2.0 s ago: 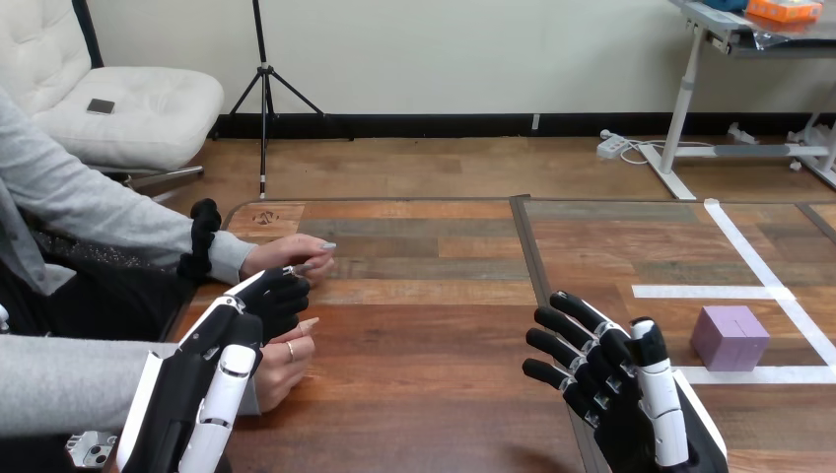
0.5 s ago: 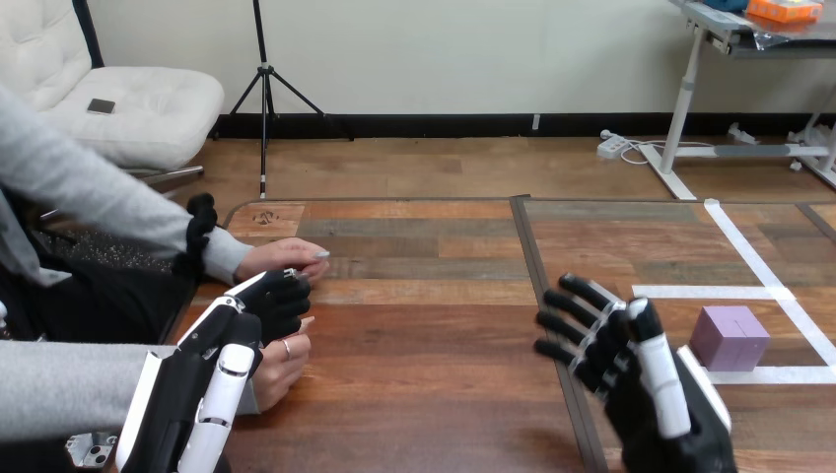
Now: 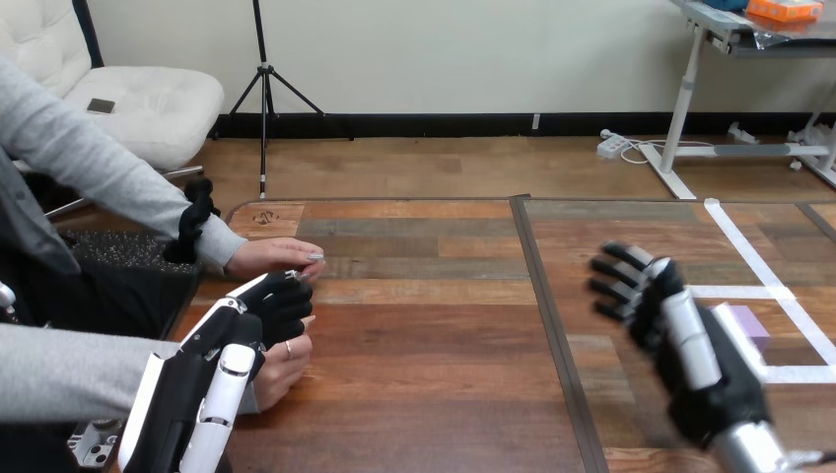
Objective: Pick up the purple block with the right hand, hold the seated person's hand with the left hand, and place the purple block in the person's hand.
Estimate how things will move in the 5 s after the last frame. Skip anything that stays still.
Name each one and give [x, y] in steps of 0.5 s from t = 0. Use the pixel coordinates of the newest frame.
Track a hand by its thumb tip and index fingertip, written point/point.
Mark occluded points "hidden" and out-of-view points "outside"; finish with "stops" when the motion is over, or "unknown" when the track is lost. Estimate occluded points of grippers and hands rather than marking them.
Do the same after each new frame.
right robot hand: [662, 263]/[605, 248] [678, 236]/[648, 223] [674, 226]/[673, 212] [678, 220]/[695, 204] [678, 215]/[711, 194] [671, 226]/[728, 194] [662, 258]/[737, 212] [654, 306]/[725, 247] [650, 334]/[714, 267] [654, 349]/[707, 278] [661, 355]/[704, 290]

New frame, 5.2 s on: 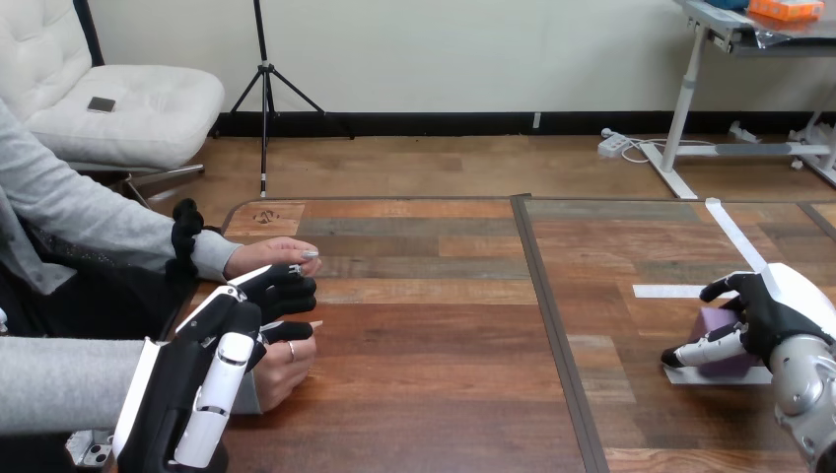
purple block: [726, 342] [721, 347] [716, 351] [711, 347] [704, 334] [692, 306] [685, 295] [677, 285] [670, 278] [664, 286] [653, 294]
left robot hand: [247, 308]/[300, 270] [243, 307]/[299, 272] [240, 306]/[298, 273] [240, 306]/[300, 272] [240, 306]/[300, 272] [239, 306]/[300, 273] [232, 301]/[289, 271] [226, 296]/[277, 268] [219, 294]/[263, 265] [219, 303]/[243, 259] [244, 333]/[230, 261]
right robot hand: [664, 357]/[703, 295] [663, 357]/[698, 310] [661, 355]/[693, 320] [654, 349]/[688, 314] [650, 327]/[686, 296] [652, 282]/[690, 261] [649, 269]/[684, 250] [647, 256]/[679, 238] [646, 246]/[674, 230] [644, 248]/[670, 236] [635, 256]/[660, 244]

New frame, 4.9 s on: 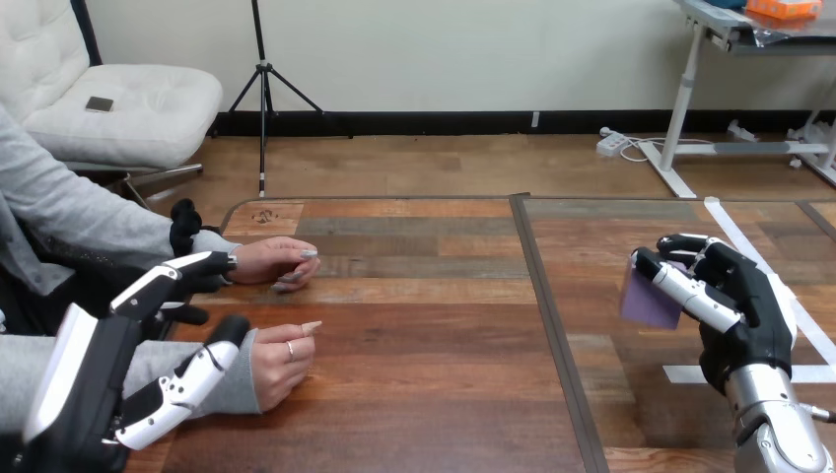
left robot hand: [239, 321]/[234, 261] [265, 378]/[217, 260] [273, 419]/[229, 273] [263, 416]/[234, 279] [252, 412]/[239, 285] [242, 409]/[244, 291] [240, 410]/[244, 293] [239, 413]/[244, 296] [242, 421]/[249, 307] [239, 429]/[250, 318] [239, 426]/[251, 318]
person's right hand with ring: [320, 323]/[308, 335] [321, 323]/[310, 335] [321, 323]/[310, 335] [321, 323]/[310, 335] [320, 324]/[310, 335] [320, 324]/[310, 335] [321, 324]/[310, 335] [323, 324]/[311, 335] [327, 326]/[315, 337] [334, 333]/[322, 342] [345, 342]/[330, 353]

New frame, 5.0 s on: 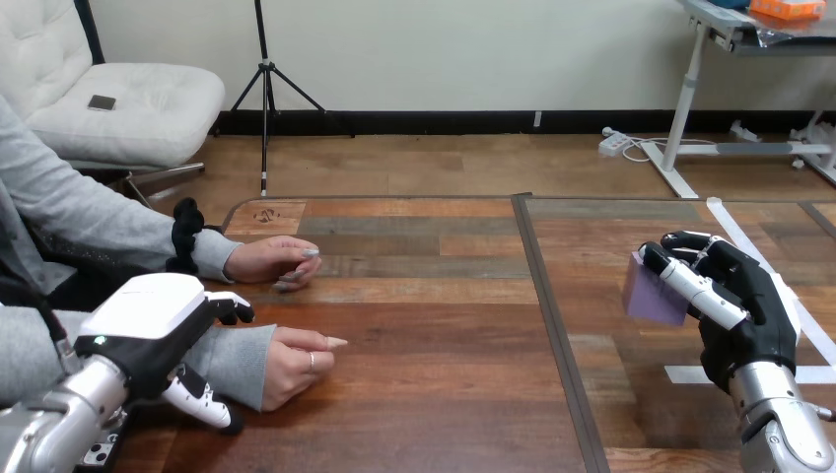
purple block: [658, 290] [658, 290] [660, 290] [660, 290] [660, 290] [647, 284] [635, 277] [616, 274] [588, 277] [562, 279] [543, 274]
left robot hand: [239, 426]/[251, 318] [234, 418]/[252, 316] [231, 409]/[242, 325] [233, 404]/[236, 326] [234, 400]/[230, 327] [241, 404]/[236, 331] [248, 409]/[242, 335] [259, 404]/[250, 329] [275, 383]/[262, 307] [289, 366]/[273, 289] [296, 358]/[278, 281]
right robot hand: [643, 250]/[664, 242] [643, 250]/[665, 243] [645, 248]/[666, 242] [646, 248]/[667, 242] [647, 248]/[667, 242] [635, 244]/[655, 235] [622, 239]/[642, 229] [604, 238]/[623, 226] [575, 241]/[592, 230] [547, 242]/[563, 231] [529, 237]/[544, 225]
person's right hand with ring: [345, 342]/[330, 353] [349, 349]/[333, 357] [351, 351]/[334, 358] [352, 352]/[335, 359] [353, 353]/[336, 359] [359, 345]/[355, 365] [365, 337]/[374, 370] [370, 318]/[394, 373] [375, 282]/[414, 370] [380, 252]/[433, 366] [388, 242]/[443, 360]

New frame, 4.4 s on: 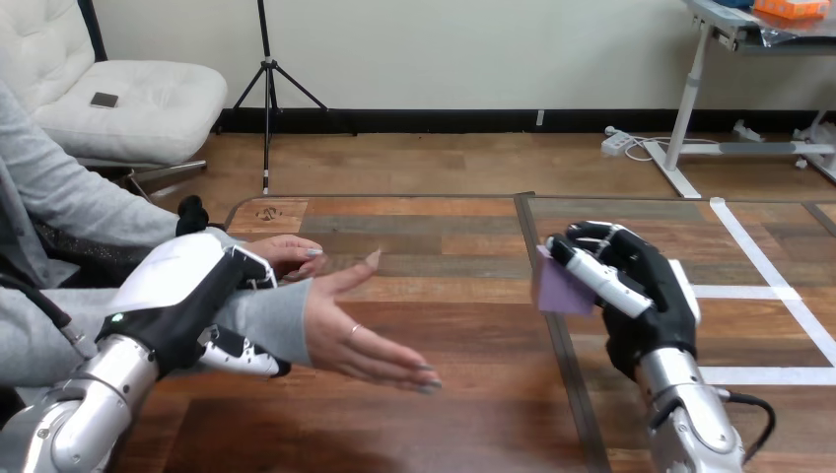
purple block: [566, 280] [547, 275] [528, 270] [501, 272] [474, 274] [451, 277] [438, 286] [430, 295] [423, 304] [417, 314] [417, 314]
left robot hand: [287, 367]/[272, 290] [295, 359]/[277, 282] [302, 351]/[282, 274] [306, 350]/[287, 273] [310, 351]/[290, 273] [314, 352]/[293, 273] stops
right robot hand: [551, 243]/[567, 233] [532, 238]/[548, 226] [513, 233]/[529, 220] [484, 235]/[501, 220] [453, 240]/[471, 220] [426, 248]/[443, 223] [412, 260]/[425, 231] [401, 273]/[415, 241] [392, 285]/[407, 252] [383, 298]/[398, 263] [381, 298]/[397, 261]
person's right hand with ring: [379, 253]/[431, 367] [387, 244]/[441, 361] [395, 234]/[451, 355] [399, 232]/[455, 355] [404, 231]/[459, 356] [408, 232]/[462, 355] [409, 235]/[466, 348] [410, 250]/[460, 347] [412, 268]/[451, 347] [414, 286]/[443, 348] [414, 286]/[441, 346]

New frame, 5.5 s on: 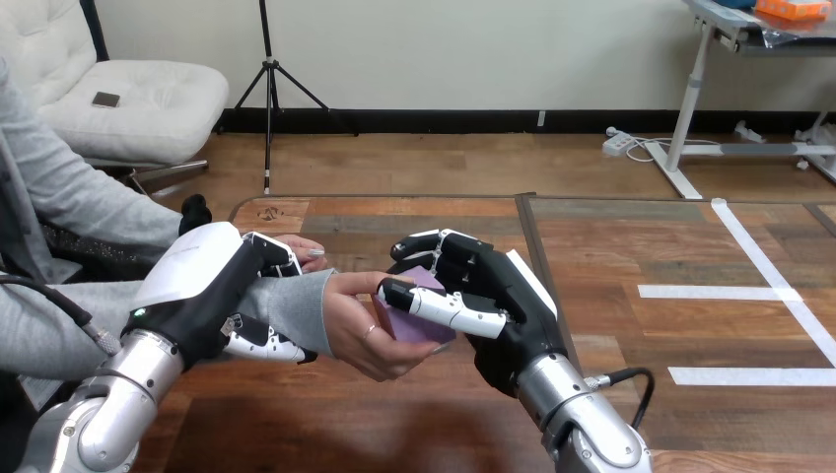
purple block: [414, 308] [418, 285] [421, 262] [420, 261] [402, 308] [371, 330] [337, 343] [311, 352] stops
left robot hand: [316, 355]/[297, 278] [333, 346]/[310, 262] [351, 338]/[323, 246] [381, 333]/[356, 233] [398, 321]/[387, 221] [370, 309]/[378, 214] [330, 297]/[358, 209] [287, 295]/[334, 215] [225, 332]/[293, 261] [235, 370]/[297, 302] [229, 358]/[283, 290]
right robot hand: [383, 289]/[393, 252] [401, 263]/[388, 235] [418, 237]/[384, 218] [477, 210]/[403, 206] [542, 194]/[435, 197] [582, 192]/[464, 190] [616, 193]/[491, 184] [652, 208]/[521, 190] [696, 274]/[559, 246] [698, 321]/[564, 283] [704, 319]/[568, 272]
person's right hand with ring: [411, 280]/[443, 344] [414, 252]/[446, 316] [417, 225]/[450, 289] [412, 223]/[451, 296] [380, 299]/[427, 356] [351, 318]/[396, 370] [325, 318]/[365, 370] [304, 319]/[339, 369] [304, 318]/[336, 363] stops

